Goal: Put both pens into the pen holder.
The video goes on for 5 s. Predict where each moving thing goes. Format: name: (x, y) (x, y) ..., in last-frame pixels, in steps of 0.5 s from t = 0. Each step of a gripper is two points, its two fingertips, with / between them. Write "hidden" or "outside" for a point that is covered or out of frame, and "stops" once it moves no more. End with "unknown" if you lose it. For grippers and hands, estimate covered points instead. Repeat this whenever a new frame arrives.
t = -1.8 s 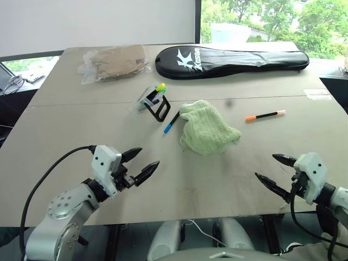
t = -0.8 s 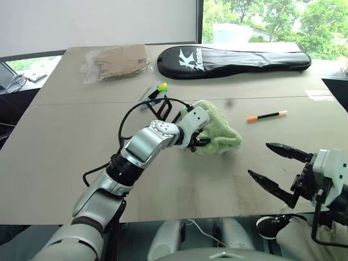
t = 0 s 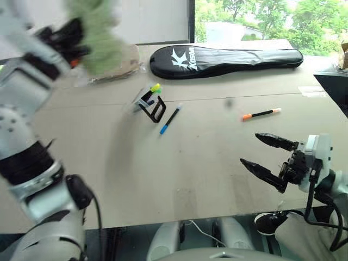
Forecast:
green towel: (96, 33) (85, 116) (92, 127) (85, 132) (79, 136) (77, 137) (83, 133) (86, 131) stops
black pen with orange cap: (262, 114) (269, 116) (266, 115) (262, 113) (258, 113) (257, 116) (232, 120) (207, 123) (202, 125) (186, 102) (160, 64)
black pen with blue cap: (171, 120) (178, 117) (176, 117) (171, 118) (167, 119) (165, 120) (170, 117) (173, 116) stops
left gripper: (88, 20)/(92, 26) (86, 113)/(91, 117) (145, 144)/(158, 156) (171, 138)/(182, 157) (185, 137)/(195, 159) (184, 134)/(196, 154) (182, 118)/(194, 126) (186, 107)/(199, 108) (191, 107)/(199, 107) (180, 85)/(186, 86) (160, 48)/(166, 50)
right gripper: (255, 134)/(240, 159) (228, 138)/(223, 173) (252, 117)/(237, 134) (260, 111)/(251, 124) (256, 111)/(252, 120) (250, 113)/(248, 117) (225, 112)/(223, 115) (201, 112)/(200, 116) (196, 114)/(194, 118) (206, 114)/(202, 124) (223, 114)/(215, 133)

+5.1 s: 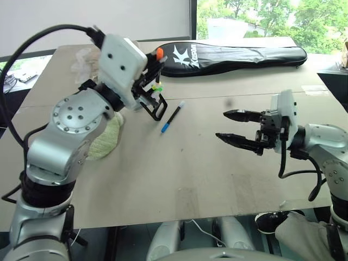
green towel: (86, 131) (87, 131) (87, 130) (87, 130) (90, 129) (93, 128) (91, 129) (95, 127) (94, 128) (89, 130) (90, 129)
black pen with orange cap: (158, 73) (153, 83) hidden (147, 96) (150, 94) (153, 94) (152, 94) (155, 94) hidden hidden hidden
black pen with blue cap: (173, 117) (174, 117) (173, 117) hidden (176, 116) (173, 134) (172, 159) (174, 164) (201, 111) (190, 63) (172, 74)
left gripper: (162, 54)/(167, 57) (157, 71)/(163, 74) (165, 81)/(182, 88) (162, 120)/(183, 124) (167, 121)/(174, 123) (167, 136)/(171, 139) (177, 145)/(179, 157) (183, 159)/(185, 165) (206, 106)/(208, 109) (194, 52)/(197, 55) (179, 62)/(183, 65)
right gripper: (223, 114)/(215, 134) (227, 105)/(218, 128) (231, 101)/(221, 124) (235, 102)/(223, 124) (236, 104)/(223, 125) (238, 128)/(229, 150) (236, 144)/(231, 168) (236, 143)/(229, 166) (236, 140)/(228, 162) (237, 126)/(228, 148) (239, 108)/(229, 130)

